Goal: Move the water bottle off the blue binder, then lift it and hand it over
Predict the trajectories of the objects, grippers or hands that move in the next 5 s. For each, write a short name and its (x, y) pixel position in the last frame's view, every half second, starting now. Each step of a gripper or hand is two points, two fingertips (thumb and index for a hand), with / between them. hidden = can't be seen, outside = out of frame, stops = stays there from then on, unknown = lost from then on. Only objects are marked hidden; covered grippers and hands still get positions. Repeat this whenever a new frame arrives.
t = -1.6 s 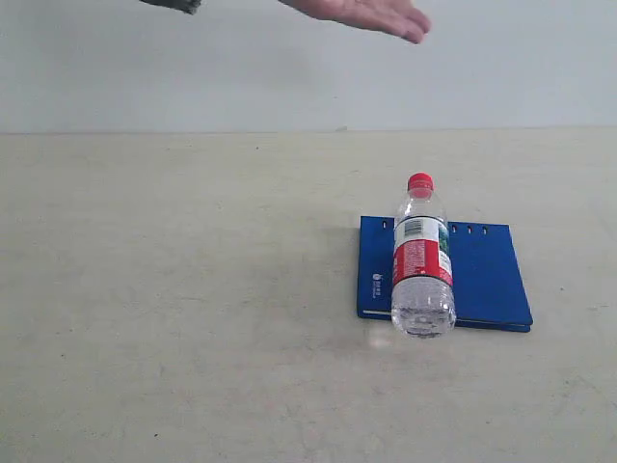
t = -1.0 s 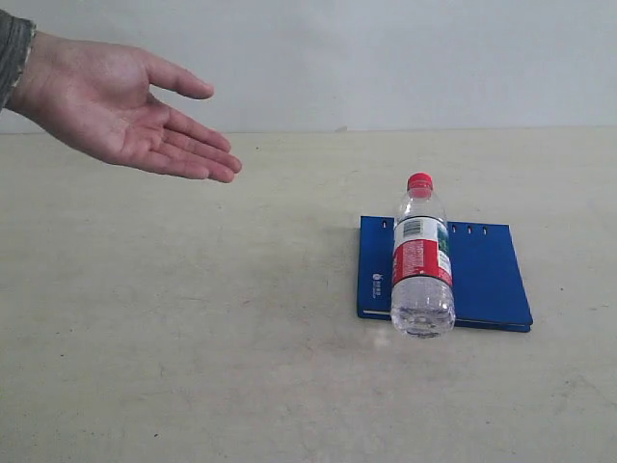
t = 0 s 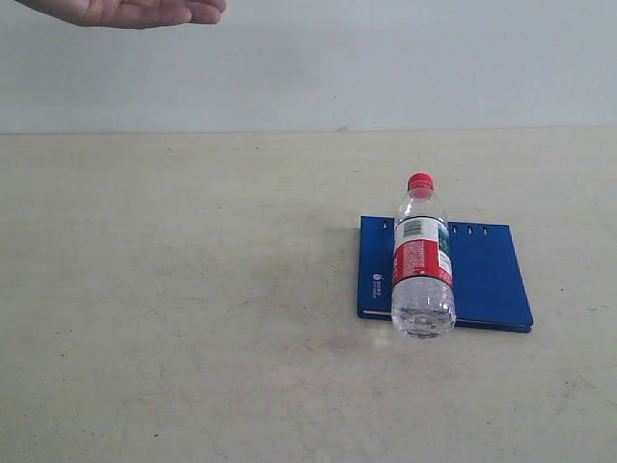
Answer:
clear water bottle with red cap: (422, 258) (422, 258) (422, 258) (422, 258) (422, 242) (437, 181) (436, 117) (425, 104) (427, 109) stops
right gripper: outside outside (383, 133)/(443, 145) (385, 171)/(442, 181) (394, 168)/(440, 175) (416, 104)/(447, 106) (425, 53)/(455, 55) (419, 53)/(454, 52) (414, 65)/(453, 58) outside outside
human hand: (191, 0)/(222, 0) (182, 0)/(212, 11) (174, 0)/(202, 22) (178, 30)/(200, 64) (183, 78)/(196, 118) (171, 83)/(186, 120) (172, 82)/(187, 119) (176, 88)/(189, 123) (173, 91)/(186, 126) (153, 78)/(165, 112) (149, 51)/(164, 86)

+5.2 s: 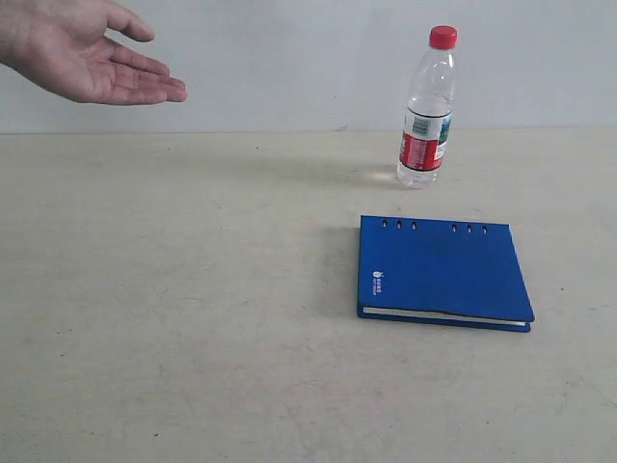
blue binder: (442, 273) (442, 273) (442, 273) (442, 273) (442, 273) (442, 273) (425, 270) (404, 267) (387, 265) (370, 268) (348, 266)
left gripper: outside outside outside (159, 228)/(159, 210) (251, 238)/(265, 216) (302, 237)/(325, 221) (332, 247)/(355, 232) (360, 260)/(382, 245) (367, 235)/(383, 215) (308, 238)/(313, 214) (260, 233)/(256, 204)
right gripper: outside outside outside (486, 237)/(505, 265) (499, 233)/(533, 251) (505, 251)/(538, 267) (486, 247)/(514, 265) (461, 236)/(485, 256) (443, 215)/(463, 238) (426, 250)/(439, 263) (405, 270)/(413, 275)
human hand: (152, 36)/(169, 71) (156, 2)/(175, 38) outside outside outside outside outside outside outside outside outside

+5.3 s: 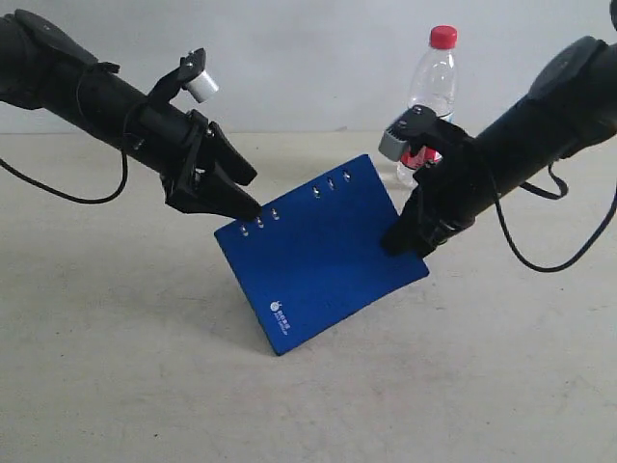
blue binder: (320, 253) (303, 248) (271, 223) (190, 128) (115, 62) (113, 39) (164, 24) hidden hidden (216, 23) (206, 47)
left gripper: (258, 213)/(255, 176) (287, 236)/(279, 202) (289, 214)/(280, 199) (171, 83)/(164, 72) outside outside outside outside outside outside outside
right gripper: (384, 245)/(394, 251) (365, 231)/(382, 247) (391, 215)/(425, 224) (466, 130)/(490, 142) (501, 80)/(512, 98) (498, 81)/(510, 100) (496, 80)/(509, 100) outside outside outside outside
human hand: outside outside outside outside outside outside outside outside (183, 0)/(225, 0) (185, 4)/(221, 43) (180, 10)/(210, 68)

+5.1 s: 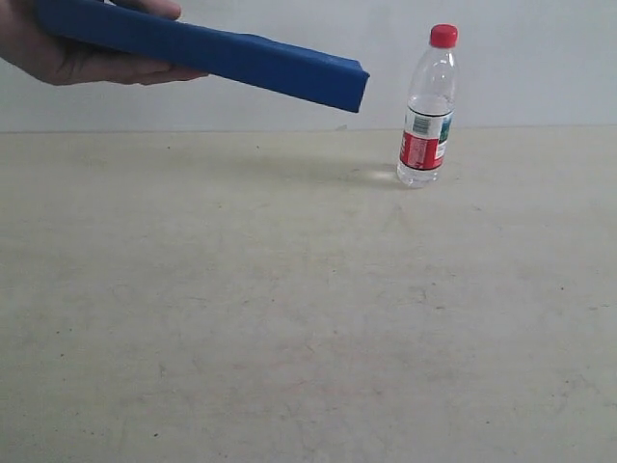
blue binder: (204, 52) (206, 62) (208, 63) (209, 64) (211, 66) (212, 68) (210, 69) (212, 80) (214, 89) stops
human hand: (179, 12)/(208, 73) (183, 23)/(210, 85) (185, 23)/(213, 87) (187, 24)/(215, 88) (188, 25)/(217, 90) (189, 26)/(217, 93) (186, 28)/(214, 94) (187, 36)/(210, 103) (187, 43)/(206, 110) stops

